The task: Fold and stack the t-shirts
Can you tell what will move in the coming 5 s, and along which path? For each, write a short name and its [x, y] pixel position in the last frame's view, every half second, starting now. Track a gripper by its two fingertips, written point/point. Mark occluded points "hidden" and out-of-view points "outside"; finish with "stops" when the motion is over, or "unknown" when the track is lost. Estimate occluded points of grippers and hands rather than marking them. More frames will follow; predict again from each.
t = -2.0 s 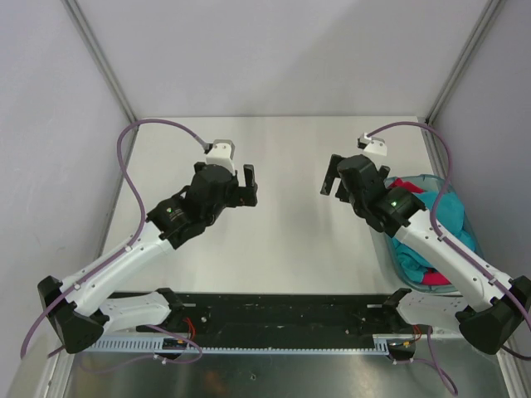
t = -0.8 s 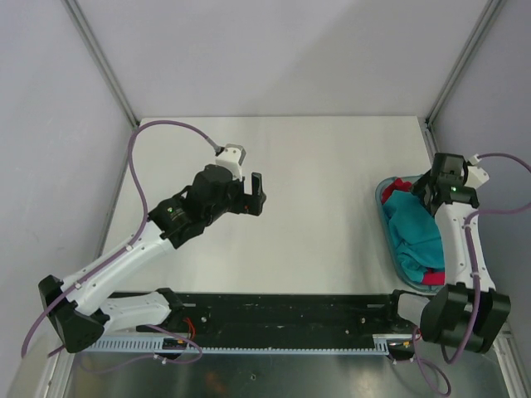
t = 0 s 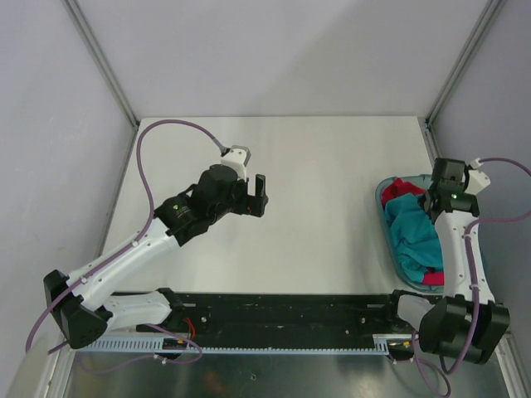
teal t-shirt: [428, 232] [415, 207] [372, 146] [290, 179] [282, 189] [282, 189] [282, 188] [278, 183] [273, 177] [272, 157] [273, 155]
robot's left gripper: [237, 191]/[266, 198] [235, 190]/[264, 196] [232, 187]/[261, 193] [218, 184]/[249, 188] [222, 197]/[252, 201] [235, 207]/[262, 208] [213, 207]/[239, 202] [213, 211]/[239, 206] [213, 216]/[237, 211] [222, 214]/[243, 209] [237, 213]/[257, 209]
robot's right gripper: [431, 208]/[431, 208] [440, 163]/[440, 163] [405, 107]/[405, 107] [292, 129]/[298, 130] [294, 150]/[322, 154] [313, 200]/[336, 201] [284, 224]/[304, 217] [282, 225]/[298, 217] [276, 188]/[276, 188] [275, 123]/[275, 123] [273, 91]/[273, 91]

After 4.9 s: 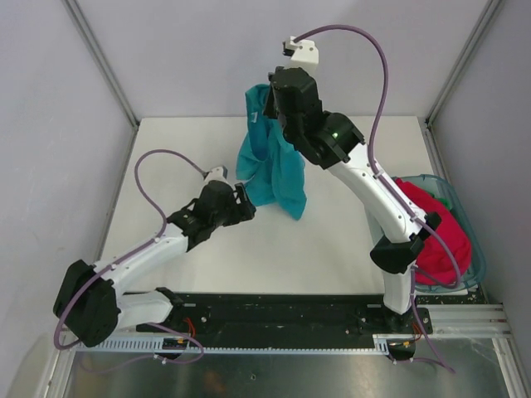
teal t-shirt: [272, 155] [280, 158] [288, 159] [294, 159] [296, 158] [282, 157] [263, 124] [249, 97] [257, 143] [259, 156] [259, 156]
robot's left gripper: [234, 213]/[254, 208] [262, 213]/[278, 211] [275, 220]/[287, 219] [278, 226]/[278, 226] [249, 185]/[249, 185] [189, 146]/[189, 146] [166, 46]/[166, 46] [160, 115]/[160, 115] [178, 229]/[194, 219] [168, 198]/[182, 187] [166, 200]/[180, 189]
robot's right gripper: [273, 91]/[273, 91] [284, 92]/[284, 92] [298, 93]/[298, 93] [310, 91]/[310, 91] [351, 93]/[351, 93] [369, 122]/[369, 122] [340, 56]/[340, 56] [334, 128]/[338, 134] [326, 209]/[342, 221] [289, 218]/[306, 219] [285, 226]/[299, 225]

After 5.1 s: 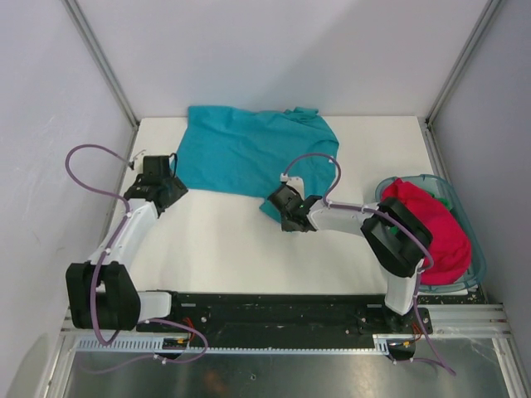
teal t-shirt: [259, 156] [261, 163] [264, 171] [265, 175] [265, 176] [260, 185] [258, 190] [258, 190] [258, 189] [257, 186] [254, 179]
robot's left gripper: [166, 201]/[180, 191] [167, 205]/[179, 197] [168, 221]/[176, 213] [174, 221]/[180, 216] [175, 218]/[175, 218] [162, 229]/[162, 229] [161, 233]/[161, 233] [161, 233]/[161, 233] [161, 233]/[161, 233] [159, 223]/[159, 223] [167, 194]/[167, 194]
robot's right gripper: [289, 225]/[293, 225] [305, 234]/[305, 234] [319, 245]/[319, 245] [320, 246]/[320, 246] [321, 247]/[321, 247] [314, 260]/[314, 260] [326, 237]/[338, 239] [313, 255]/[322, 255] [314, 264]/[315, 264] [321, 235]/[321, 235] [319, 199]/[319, 199]

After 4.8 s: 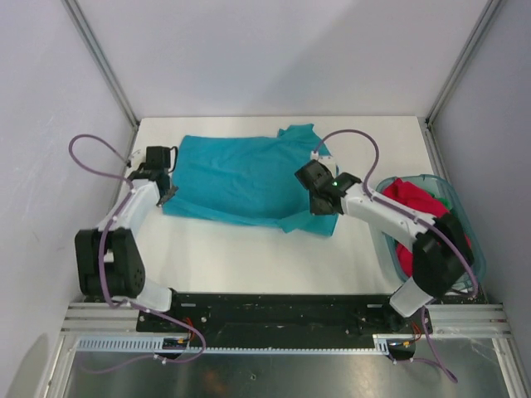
robot's left gripper: [163, 199]/[163, 199] [175, 192]/[175, 192] [172, 192]/[172, 192] [171, 190]/[171, 190] [168, 191]/[168, 191] [170, 189]/[170, 189] [162, 189]/[177, 178] [164, 199]/[179, 188] stops
robot's right gripper: [322, 210]/[322, 210] [316, 185]/[316, 185] [318, 182]/[318, 182] [320, 178]/[320, 178] [321, 181]/[321, 181] [320, 178]/[320, 178] [314, 178]/[319, 178] [302, 195]/[305, 195] [302, 196]/[304, 196] [299, 188]/[301, 188] [292, 178]/[297, 178]

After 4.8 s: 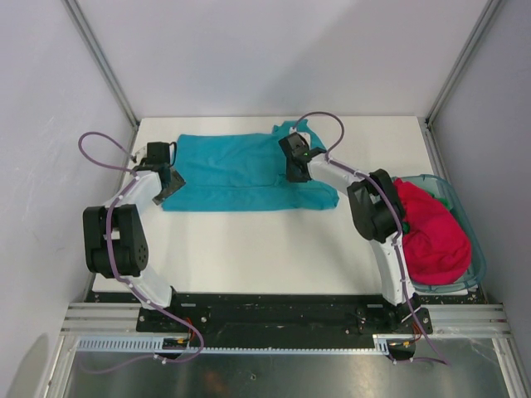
robot's left gripper: [163, 199]/[177, 188] [163, 199]/[177, 188] [163, 203]/[177, 192] [162, 206]/[174, 195] [164, 209]/[172, 201] [162, 214]/[168, 208] [164, 212]/[167, 209] [164, 209]/[164, 209] [164, 210]/[164, 209] [162, 206]/[167, 201] [160, 206]/[165, 200]
robot's right gripper: [294, 180]/[298, 180] [285, 169]/[300, 169] [298, 170]/[312, 170] [324, 192]/[333, 193] [325, 197]/[334, 199] [325, 198]/[334, 199] [327, 199]/[331, 200] [332, 197]/[336, 197] [329, 201]/[340, 203] [330, 204]/[336, 205] [331, 204]/[335, 205]

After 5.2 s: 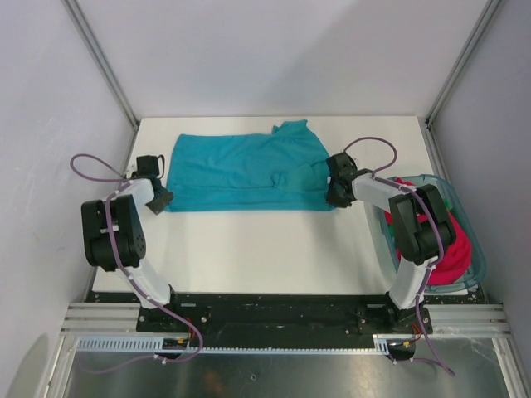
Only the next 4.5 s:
teal t-shirt: [252, 170] [252, 170] [258, 186] [260, 206] [260, 211] stops
robot's left gripper: [161, 209]/[166, 204] [164, 206]/[164, 206] [164, 219]/[164, 219] [160, 241]/[162, 238] [153, 188]/[165, 179] [178, 163]/[186, 160] [183, 160]/[189, 157] [185, 161]/[190, 160] stops
robot's right gripper: [332, 204]/[335, 205] [333, 204]/[333, 204] [342, 225]/[342, 225] [345, 250]/[349, 251] [331, 192]/[348, 198] [323, 159]/[339, 163] [321, 159]/[336, 163] [319, 155]/[334, 159] [318, 155]/[333, 158] [319, 147]/[334, 150]

